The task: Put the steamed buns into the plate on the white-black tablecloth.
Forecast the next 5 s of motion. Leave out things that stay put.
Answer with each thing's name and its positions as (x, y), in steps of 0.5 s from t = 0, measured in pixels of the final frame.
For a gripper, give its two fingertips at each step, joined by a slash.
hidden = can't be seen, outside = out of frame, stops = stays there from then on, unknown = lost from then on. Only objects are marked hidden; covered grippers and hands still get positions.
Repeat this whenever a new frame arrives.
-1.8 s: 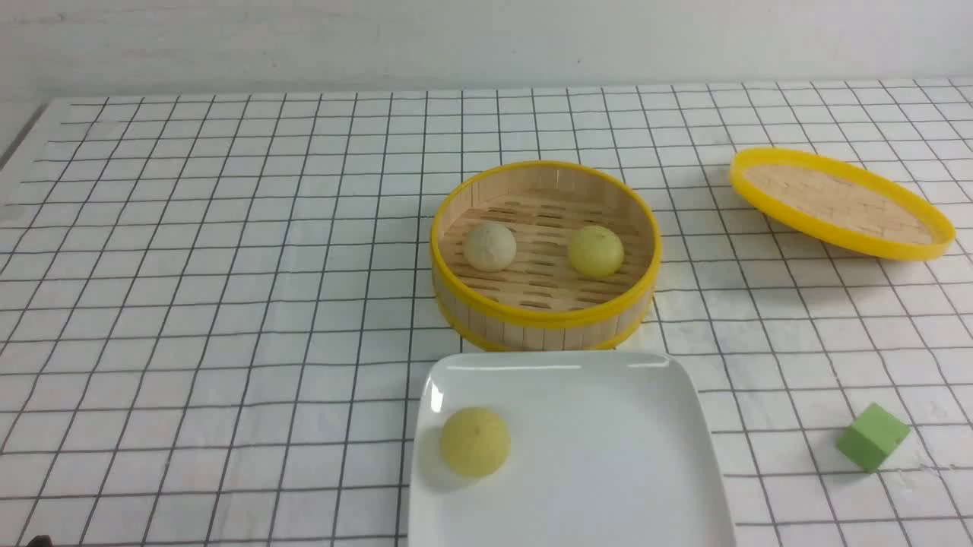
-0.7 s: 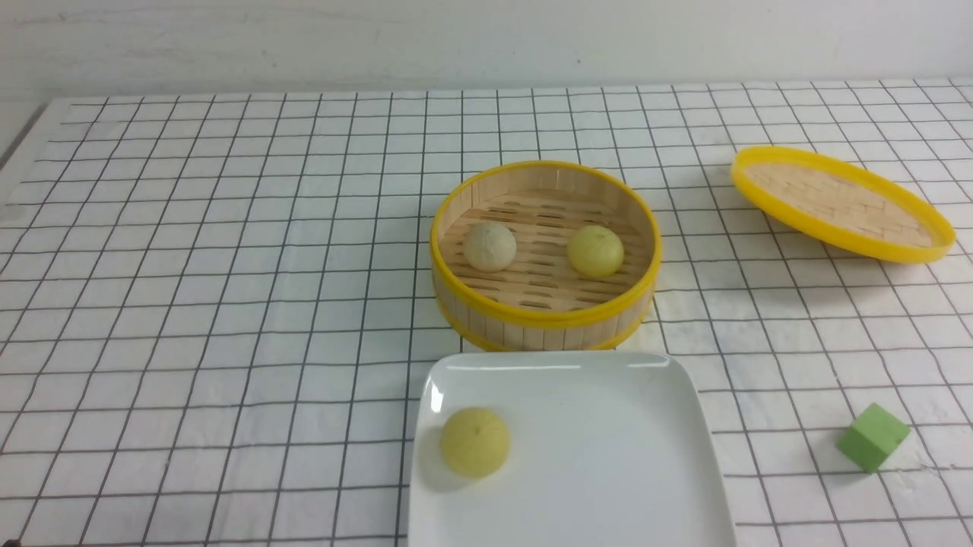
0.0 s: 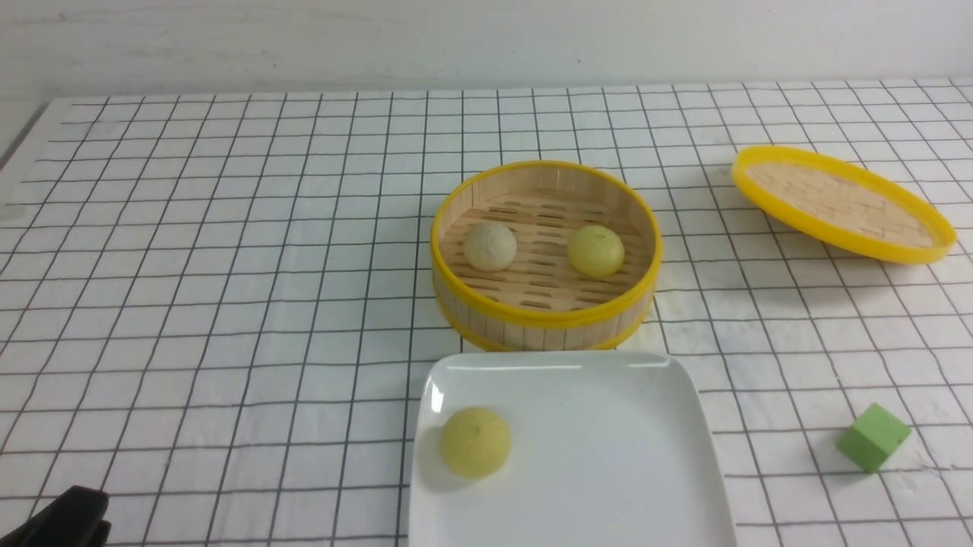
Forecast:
yellow steamed bun: (596, 251) (596, 251) (596, 251) (596, 251) (596, 251) (613, 308) (618, 420) (593, 497) (586, 511) stops
white steamed bun: (490, 246) (490, 246) (490, 246) (490, 246) (490, 246) (490, 246) (490, 246) (490, 246) (490, 246) (490, 246) (522, 201)
robot's left gripper: (86, 526)/(84, 500) (69, 399)/(70, 399) (196, 451)/(198, 450) (200, 465)/(212, 459) (191, 471)/(220, 458) (189, 475)/(221, 461) (188, 478)/(220, 463) (196, 414)/(228, 403) (417, 316)/(450, 315) (468, 224)/(516, 228) (499, 240)/(502, 240)
robot's right gripper: outside outside (908, 352)/(909, 352) (640, 280)/(672, 270) (561, 260)/(599, 244) (628, 177)/(630, 176) (601, 465)/(619, 452) (729, 356)/(749, 338) outside (949, 503)/(949, 503) (954, 501)/(955, 500)

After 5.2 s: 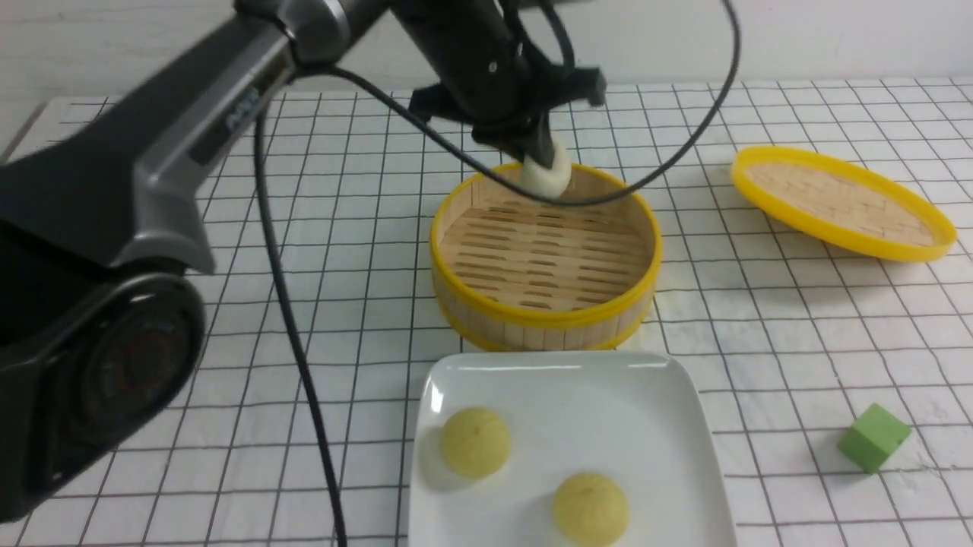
white steamed bun: (544, 170) (601, 453) (587, 427) (567, 409) (546, 448) (541, 456) stops
robot's left gripper: (544, 163)/(547, 162) (598, 430)/(606, 433) (567, 410)/(626, 436) (561, 326)/(588, 337) (555, 309)/(556, 310) (555, 311)/(556, 311) (550, 315)/(553, 315) (466, 236)/(469, 237) (180, 317)/(184, 319) (215, 433)/(220, 435) (191, 473)/(198, 476)

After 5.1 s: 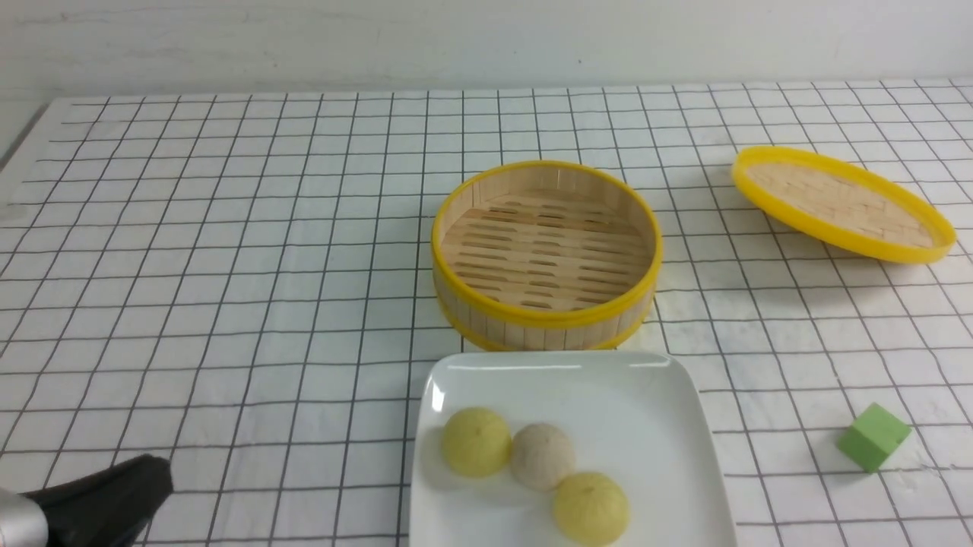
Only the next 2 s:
robot's left gripper: (154, 472)/(161, 475) (37, 543)/(49, 542) outside stops

